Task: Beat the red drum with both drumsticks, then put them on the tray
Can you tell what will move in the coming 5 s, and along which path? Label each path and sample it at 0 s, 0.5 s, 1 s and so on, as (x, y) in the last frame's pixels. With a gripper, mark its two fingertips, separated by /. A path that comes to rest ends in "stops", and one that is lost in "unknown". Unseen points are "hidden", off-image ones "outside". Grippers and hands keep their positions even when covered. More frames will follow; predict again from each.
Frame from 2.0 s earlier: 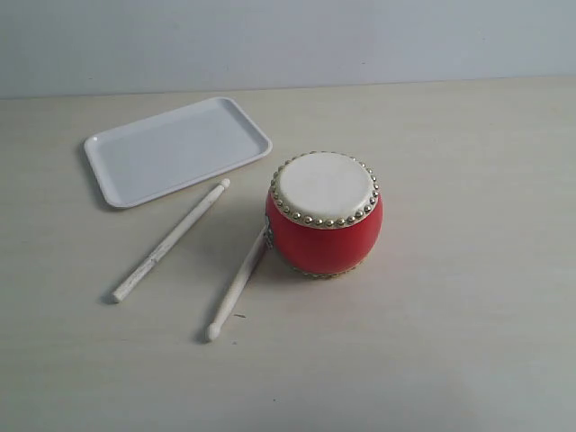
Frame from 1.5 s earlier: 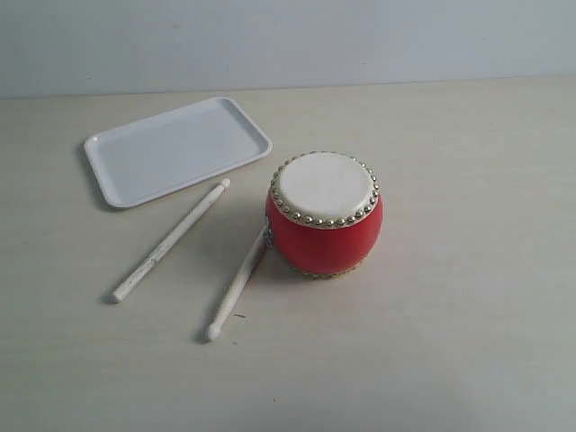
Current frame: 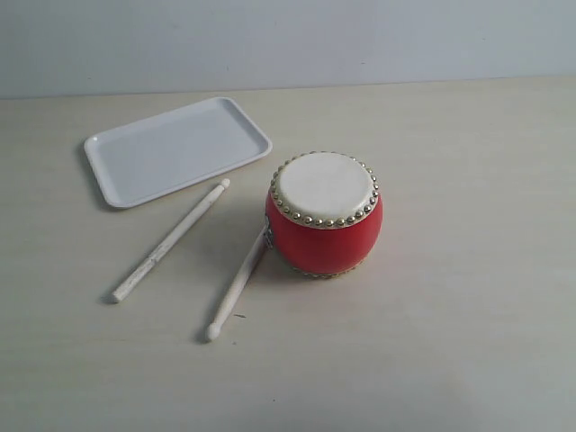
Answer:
robot's left gripper: outside outside outside outside (128, 183)/(128, 183) (186, 244)/(215, 255) (215, 261)/(244, 278) (218, 278)/(248, 294) (220, 277)/(251, 292) (223, 277)/(251, 290) (222, 284)/(249, 297)

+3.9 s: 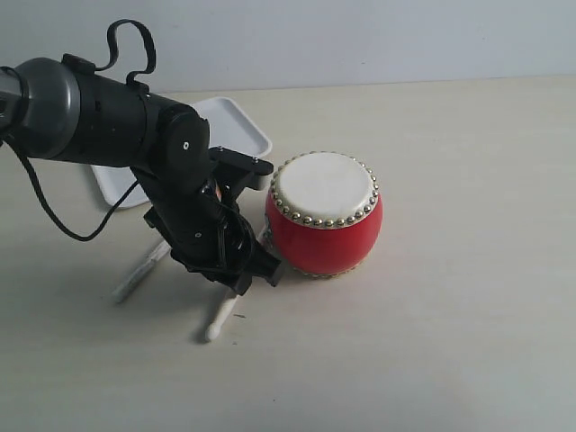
white wooden drumstick: (248, 261) (248, 261) (248, 262) (248, 262) (244, 263) (244, 241) (196, 179) (158, 164) (162, 206) (165, 236) (166, 239)
robot's left gripper: (219, 279)/(250, 294) (223, 278)/(251, 290) (223, 279)/(251, 292) (220, 288)/(248, 301) (224, 293)/(237, 299) (229, 277)/(243, 283) (169, 202)/(184, 208) (126, 192)/(141, 202) (116, 219)/(128, 233) (128, 259)/(139, 273) (131, 260)/(141, 275)

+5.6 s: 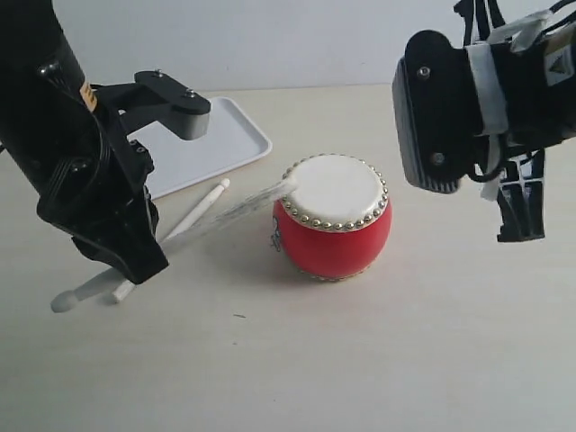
white wooden drumstick: (176, 244) (231, 254) (264, 273) (276, 282) (286, 278) (330, 227) (398, 146) (466, 64) (479, 43) (470, 71) (460, 77)
robot's left gripper: (140, 266)/(151, 280) (200, 289)/(210, 302) (231, 303)/(242, 317) (241, 315)/(253, 329) (236, 306)/(271, 345) (114, 82)/(166, 105) (94, 94)/(153, 115) (135, 192)/(183, 215) (134, 240)/(175, 264) (141, 249)/(181, 276) (137, 254)/(177, 281)
robot's right gripper: (424, 150)/(422, 138) (390, 293)/(358, 214) (365, 270)/(335, 201) (345, 240)/(334, 214) (344, 240)/(334, 219) (449, 92)/(451, 68) (521, 95)/(537, 82) (496, 110)/(511, 104) (493, 95)/(507, 88) (484, 124)/(498, 118) (475, 130)/(488, 124)

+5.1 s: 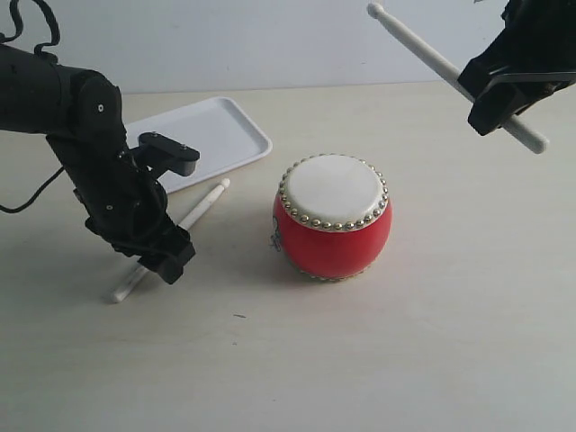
white wooden drumstick: (458, 78) (459, 78) (455, 77) (450, 77) (462, 159) (471, 228) (468, 241) (462, 234) (462, 192) (456, 229) (499, 138)
white wooden drumstick: (171, 240) (171, 240) (171, 240) (178, 245) (212, 228) (239, 219) (239, 237) (226, 233) (222, 201) (218, 149) (224, 247)
robot's left gripper: (137, 254)/(177, 281) (136, 263)/(174, 289) (139, 268)/(171, 289) (149, 273)/(160, 281) (171, 240)/(183, 249) (211, 260)/(223, 272) (202, 274)/(216, 286) (185, 282)/(199, 294) (180, 233)/(196, 245) (172, 184)/(188, 196) (190, 297)/(203, 308)
robot's right gripper: (473, 130)/(486, 124) (473, 131)/(486, 125) (470, 131)/(483, 125) (464, 131)/(477, 125) (495, 181)/(507, 173) (510, 316)/(521, 304) (485, 296)/(498, 287) (476, 282)/(489, 273) (475, 270)/(489, 261) (462, 299)/(475, 291) (513, 214)/(528, 203)

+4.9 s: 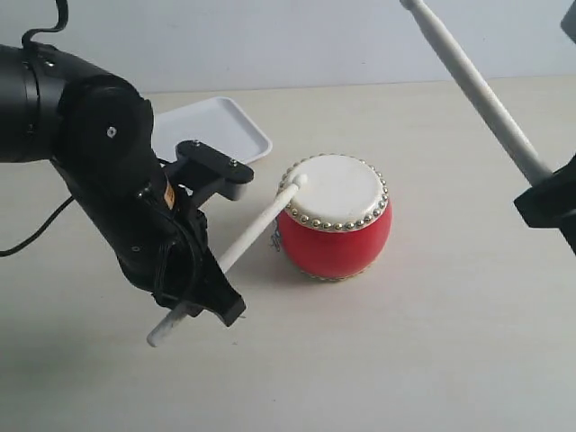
white wooden drumstick: (504, 126) (479, 186) (455, 246) (569, 58) (450, 262) (468, 188) (566, 85) (452, 205) (464, 194) (474, 185) hidden
white wooden drumstick: (228, 260) (208, 195) (189, 130) (220, 278) (217, 178) (234, 208) (238, 288) (222, 176) (218, 155) (219, 153) (239, 231)
robot's left gripper: (190, 302)/(204, 313) (166, 216)/(181, 228) (144, 193)/(160, 206) (184, 325)/(198, 336) (176, 240)/(191, 252) (197, 267)/(211, 278) (201, 338)/(214, 349) (182, 252)/(196, 266) (134, 204)/(149, 220) (198, 247)/(212, 259) (213, 326)/(225, 338)
robot's right gripper: (515, 218)/(530, 206) (462, 311)/(475, 302) (468, 320)/(481, 311) (541, 160)/(559, 148) (460, 324)/(474, 316) (473, 270)/(487, 261) (542, 209)/(558, 197) (459, 281)/(472, 273) (463, 348)/(476, 339) (490, 244)/(505, 234) (543, 150)/(561, 138)

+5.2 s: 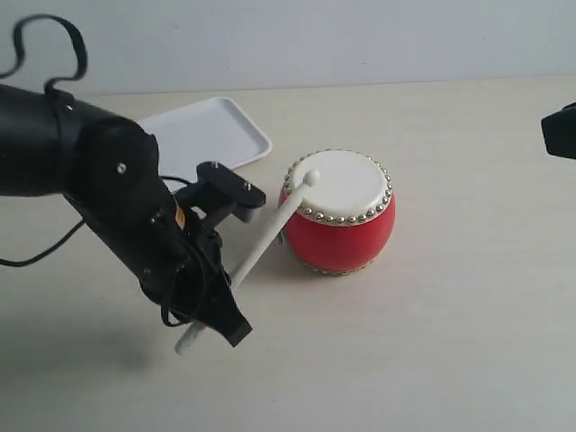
white wooden drumstick: hidden (509, 66) (432, 15) (416, 7) stops
white wooden drumstick: (248, 262) (206, 156) (133, 95) (141, 65) (152, 107) (164, 117) (171, 118) (169, 125) (169, 134) (169, 135) (167, 129)
robot's left gripper: (211, 313)/(222, 325) (157, 209)/(170, 221) (78, 146)/(90, 155) (103, 83)/(112, 94) (106, 127)/(111, 137) (133, 130)/(137, 140) (133, 129)/(137, 140) (130, 139)/(135, 149) (130, 140)/(134, 150) (118, 127)/(130, 155) (167, 105)/(190, 118)
robot's right gripper: (535, 142)/(553, 132) (456, 149)/(472, 142) (398, 73)/(414, 68) (392, 35)/(407, 29) (396, 35)/(411, 29) (396, 35)/(411, 29) (396, 35)/(411, 29) (396, 34)/(410, 29) (395, 34)/(410, 29) (395, 33)/(410, 28) (393, 52)/(407, 45)

